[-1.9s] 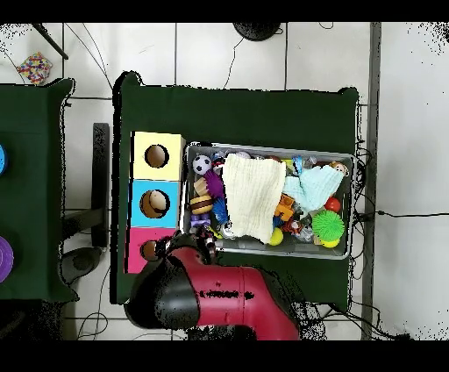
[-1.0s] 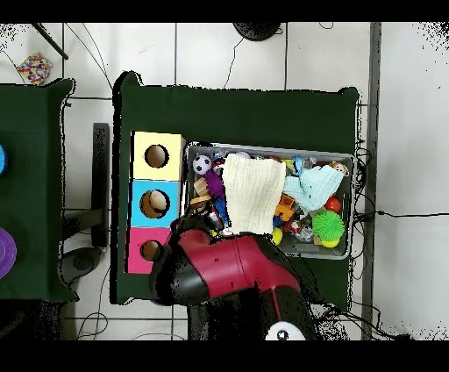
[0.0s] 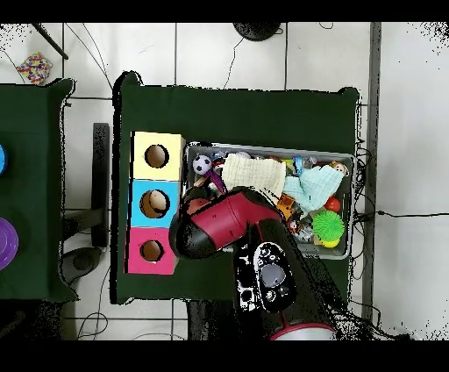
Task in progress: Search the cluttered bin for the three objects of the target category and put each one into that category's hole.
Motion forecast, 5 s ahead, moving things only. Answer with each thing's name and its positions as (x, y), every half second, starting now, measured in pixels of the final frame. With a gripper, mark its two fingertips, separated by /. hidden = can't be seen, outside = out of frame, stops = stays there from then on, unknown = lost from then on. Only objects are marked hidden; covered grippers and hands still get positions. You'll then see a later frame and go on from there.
gripper: (203, 185)/(213, 177) (203, 183)/(213, 174) (203, 183)/(213, 174) (203, 182)/(213, 173) (200, 180)/(210, 171) (199, 180)/(208, 171) (207, 169)/(216, 160) (227, 148)/(237, 139) (241, 137)/(251, 128) (245, 140)/(255, 131) (253, 156)/(263, 147)

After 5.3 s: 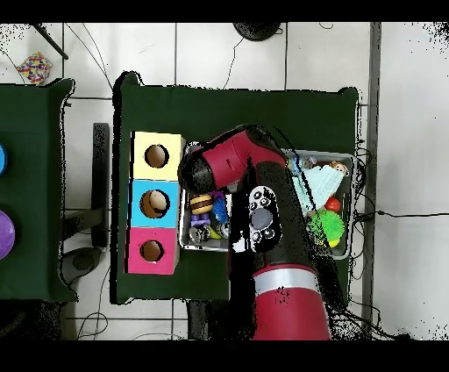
gripper: (249, 167)/(259, 157) (244, 175)/(253, 164) (249, 177)/(257, 166) (251, 178)/(259, 168) (254, 175)/(262, 164) (255, 160)/(262, 148) (258, 153)/(265, 141) (266, 149)/(274, 137) (288, 142)/(294, 128) (297, 137)/(302, 123) (295, 139)/(301, 126)

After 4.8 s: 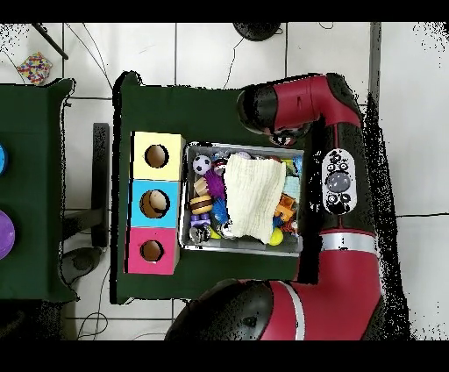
gripper: (297, 138)/(303, 124) (292, 139)/(298, 126) (295, 135)/(301, 122) (302, 129)/(309, 115) (315, 136)/(321, 122) (314, 150)/(318, 135) (294, 153)/(298, 139) (294, 156)/(296, 142) (294, 157)/(292, 144) (292, 153)/(289, 140) (290, 150)/(287, 138)

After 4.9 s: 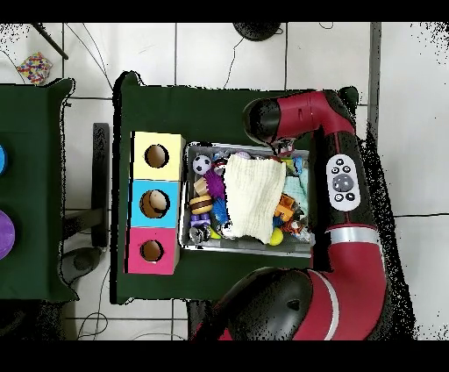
gripper: (290, 150)/(287, 138) (294, 148)/(291, 135) (307, 143)/(305, 129) (316, 146)/(313, 131) (327, 170)/(325, 156) (337, 182)/(336, 168) (319, 189)/(319, 175) (303, 189)/(302, 174) (294, 175)/(293, 160) (298, 164)/(297, 150) (307, 167)/(305, 153)

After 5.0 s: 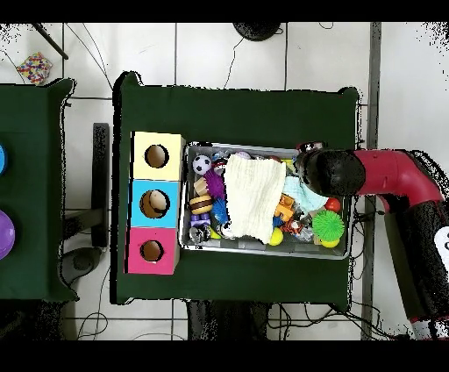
gripper: (305, 165)/(304, 151) (305, 172)/(302, 158) (298, 175)/(295, 162) (292, 175)/(289, 162) (290, 174)/(287, 161) (294, 171)/(290, 159) (296, 170)/(292, 158) (296, 171)/(292, 158) (297, 171)/(293, 159) (297, 169)/(295, 161) (299, 164)/(299, 164)

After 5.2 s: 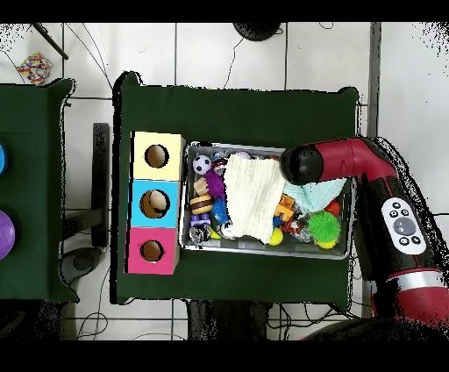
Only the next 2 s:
small plastic-wrapped toy: hidden (302, 161) (306, 159) (289, 156) (265, 147)
gripper: (299, 164)/(299, 164) (302, 158)/(302, 158) (315, 154)/(315, 154) (300, 157)/(300, 157) (265, 139)/(265, 139)

